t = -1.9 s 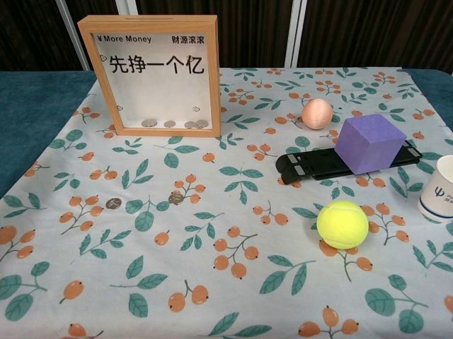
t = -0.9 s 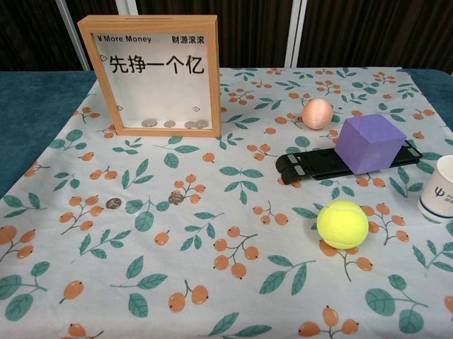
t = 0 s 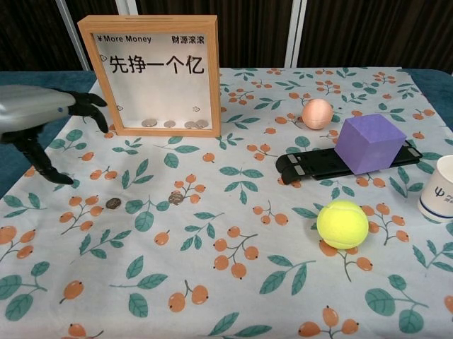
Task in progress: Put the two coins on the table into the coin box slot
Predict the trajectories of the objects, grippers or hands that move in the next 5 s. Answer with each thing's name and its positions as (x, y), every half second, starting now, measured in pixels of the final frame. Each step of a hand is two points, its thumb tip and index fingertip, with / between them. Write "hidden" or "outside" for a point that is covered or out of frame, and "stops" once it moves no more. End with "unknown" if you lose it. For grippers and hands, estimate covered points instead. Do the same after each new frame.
silver and black robot hand: (71, 182)/(106, 131) (101, 196)/(131, 153) (109, 206)/(139, 164) (112, 205)/(140, 163) (111, 206)/(139, 165) (112, 208)/(139, 168) (111, 209)/(137, 174) (112, 210)/(125, 189) (112, 210)/(118, 193) (114, 209)/(118, 197) (115, 202)/(118, 195)

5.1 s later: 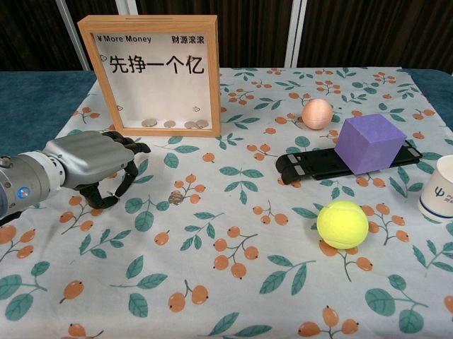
silver coin: (114, 196) (116, 184) (85, 87) (89, 6) hidden (156, 7) (156, 9) stops
silver and black robot hand: (115, 200)/(118, 195) (117, 188)/(119, 183) (86, 92)/(89, 85) (89, 12)/(91, 4) outside (157, 9)/(159, 4) (157, 10)/(159, 4) (153, 12)/(156, 5) stops

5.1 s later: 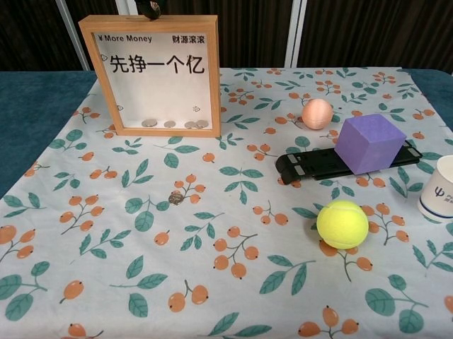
silver coin: (154, 11) (173, 91) (162, 123) (162, 123) (162, 123) (162, 123) hidden hidden hidden hidden hidden
silver and black robot hand: (152, 13)/(156, 6) (158, 18)/(163, 11) outside outside (130, 67)/(145, 56) (154, 173)/(170, 158) (166, 193)/(184, 172) (168, 195)/(187, 174) (168, 199)/(186, 177) (171, 200)/(189, 179) (172, 200)/(189, 179)

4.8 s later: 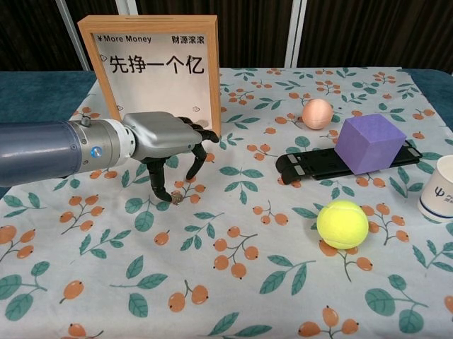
silver coin: (176, 198) (176, 198) (176, 198) (176, 198) (175, 198) (175, 198) (176, 197) (176, 195) (180, 187) (186, 138) hidden
silver and black robot hand: (171, 200)/(188, 179) (174, 201)/(190, 180) (174, 202)/(189, 182) (174, 203)/(188, 183) (174, 203)/(187, 186) (174, 203)/(184, 189) (175, 202)/(181, 192) (176, 199)/(178, 193) (179, 191)/(182, 185) (185, 144)/(189, 137) outside

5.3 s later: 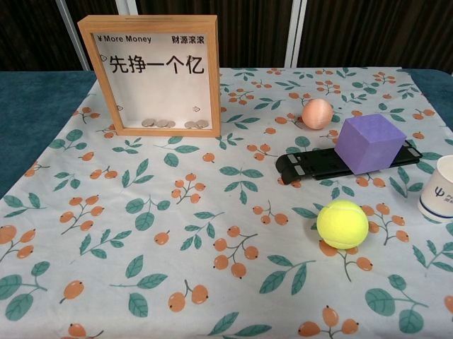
silver coin: hidden hidden hidden hidden (152, 4) (154, 9) (156, 10) (157, 10) (158, 9) (161, 10) (165, 10)
silver and black robot hand: outside outside outside outside (152, 6)/(155, 1) (154, 11)/(157, 5) (156, 12)/(158, 6) (156, 12)/(160, 5) (157, 12)/(161, 5) (160, 13)/(163, 5) (162, 13)/(167, 5)

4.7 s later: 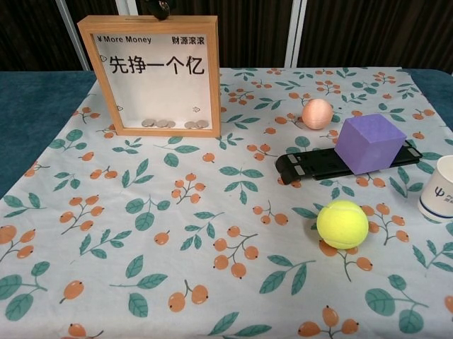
silver coin: (163, 10) (167, 10) (168, 11) (167, 11) (163, 12) (162, 12) (163, 13) hidden hidden (178, 124) (178, 124)
silver and black robot hand: (161, 13)/(165, 6) (163, 13)/(169, 5) (163, 11)/(169, 5) (163, 8)/(170, 5) (159, 6)/(167, 5) (157, 4)/(166, 5) (156, 2)/(169, 4) outside outside outside outside

